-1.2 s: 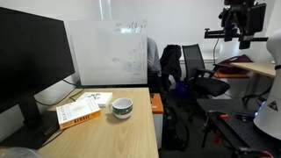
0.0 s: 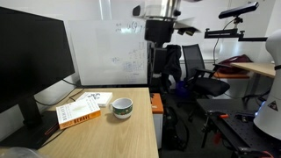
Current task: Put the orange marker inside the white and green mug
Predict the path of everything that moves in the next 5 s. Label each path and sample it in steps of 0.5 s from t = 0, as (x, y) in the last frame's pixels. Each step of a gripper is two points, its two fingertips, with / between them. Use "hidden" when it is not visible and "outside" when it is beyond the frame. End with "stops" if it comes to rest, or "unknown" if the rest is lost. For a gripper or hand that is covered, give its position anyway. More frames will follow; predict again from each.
orange marker: hidden hidden hidden hidden hidden hidden hidden (120, 131) (119, 108) (118, 97) (118, 93)
gripper: (149, 74)/(153, 84) (125, 114)/(124, 134) (122, 137)/outside (124, 154)/outside (120, 155)/outside outside outside (113, 124)/(111, 127) (116, 103)/(114, 106) (115, 91)/(113, 93) (118, 86)/(116, 87)

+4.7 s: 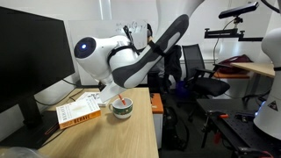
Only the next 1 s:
gripper: (117, 88)/(114, 90) (118, 86)/(116, 87) (118, 95)/(115, 96)

